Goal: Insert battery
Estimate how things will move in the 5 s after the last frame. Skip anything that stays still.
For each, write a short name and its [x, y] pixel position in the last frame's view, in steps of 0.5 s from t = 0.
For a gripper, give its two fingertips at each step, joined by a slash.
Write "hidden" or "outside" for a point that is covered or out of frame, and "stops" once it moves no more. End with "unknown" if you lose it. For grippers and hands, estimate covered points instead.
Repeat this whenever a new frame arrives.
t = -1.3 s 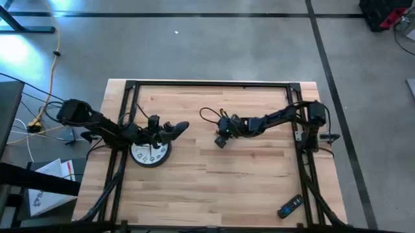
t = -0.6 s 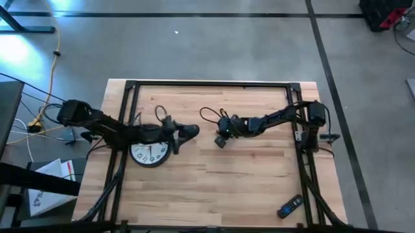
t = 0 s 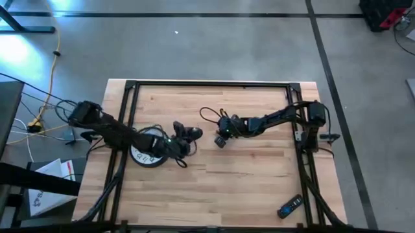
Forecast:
black computer mouse: [193, 133] [194, 138] [196, 143] [197, 148] [198, 148] [198, 148] [198, 148] [199, 149] stops
left gripper: [194, 129]/[192, 138] [194, 133]/[194, 143] [195, 137]/[196, 148] [195, 142]/[198, 152] [195, 142]/[198, 153] [196, 142]/[199, 153] [196, 142]/[199, 153] [196, 143]/[199, 154] stops
right gripper: [217, 133]/[221, 124] [217, 133]/[223, 124] [217, 134]/[224, 125] [218, 134]/[226, 125] [221, 131]/[226, 126] [224, 132]/[227, 129] [224, 131]/[227, 127] [211, 149]/[214, 141] [202, 155]/[205, 144] [199, 156]/[203, 144] [199, 156]/[202, 146]

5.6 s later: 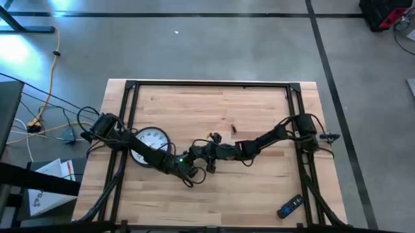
black computer mouse: [200, 151] [203, 150] [209, 141] [212, 140] [215, 137] [215, 138] [214, 145] stops
left gripper: [196, 145]/[199, 155] [195, 144]/[197, 156] [194, 148]/[195, 161] [184, 132]/[189, 146] [187, 127]/[190, 139] [187, 126]/[191, 137] [186, 123]/[189, 135] [186, 123]/[190, 134] [192, 132]/[196, 145] [194, 134]/[197, 146] [196, 135]/[199, 148]
right gripper: [199, 156]/[202, 146] [202, 155]/[204, 144] [207, 146]/[211, 136] [211, 146]/[213, 135] [213, 143]/[215, 131] [213, 144]/[216, 133] [215, 150]/[218, 137] [219, 150]/[225, 133] [224, 147]/[230, 131] [226, 140]/[233, 127] [228, 133]/[237, 122]

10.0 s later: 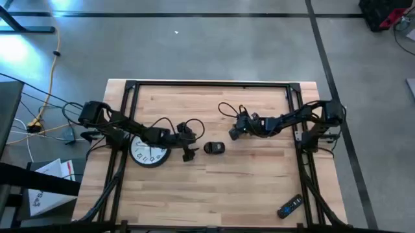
small dark battery: hidden hidden [221, 129] [221, 133] [220, 137] [219, 138] [218, 139] [213, 143] stops
left gripper: [197, 137]/[200, 148] [197, 137]/[200, 148] [201, 134]/[203, 148] [205, 134]/[205, 149] [205, 141]/[205, 156] [204, 144]/[205, 159] [204, 141]/[207, 156] [205, 141]/[206, 156] [205, 139]/[208, 153] stops
right gripper: [232, 130]/[235, 126] [232, 129]/[234, 125] [224, 130]/[227, 126] [219, 134]/[221, 131] [217, 138]/[220, 135] [217, 139]/[219, 136] [215, 140]/[218, 137] [211, 145]/[213, 141] stops

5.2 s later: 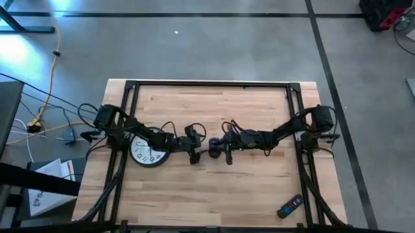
left gripper: [205, 136]/[209, 150] [205, 137]/[208, 151] [205, 137]/[208, 151] [205, 137]/[208, 151] [205, 137]/[209, 151] [205, 137]/[209, 151] [205, 137]/[209, 151] [205, 138]/[209, 151] [202, 135]/[204, 149] [204, 132]/[203, 146] [214, 137]/[207, 148]
right gripper: [211, 146]/[213, 142] [211, 147]/[213, 143] [212, 147]/[213, 143] [212, 147]/[213, 143] [212, 147]/[213, 143] [212, 148]/[213, 143] [213, 150]/[215, 141] [219, 150]/[220, 141] [222, 150]/[224, 141] [221, 154]/[226, 143] [218, 159]/[223, 147]

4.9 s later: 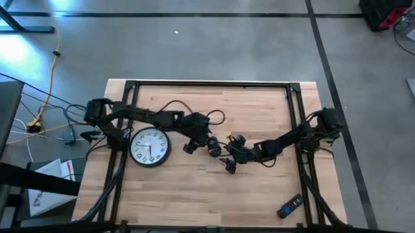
left gripper: [213, 136]/[206, 147] [218, 141]/[208, 150] [217, 144]/[206, 152] [215, 145]/[203, 154] [214, 146]/[203, 156] [214, 149]/[208, 161] [215, 147]/[212, 156] [215, 142]/[213, 153] stops
right gripper: [219, 159]/[224, 147] [217, 162]/[222, 149] [218, 162]/[222, 149] [220, 161]/[224, 148] [226, 157]/[228, 146] [229, 150]/[226, 138] [227, 149]/[223, 138] [224, 148]/[220, 139] [223, 150]/[220, 141] [222, 150]/[219, 141] [220, 151]/[218, 142]

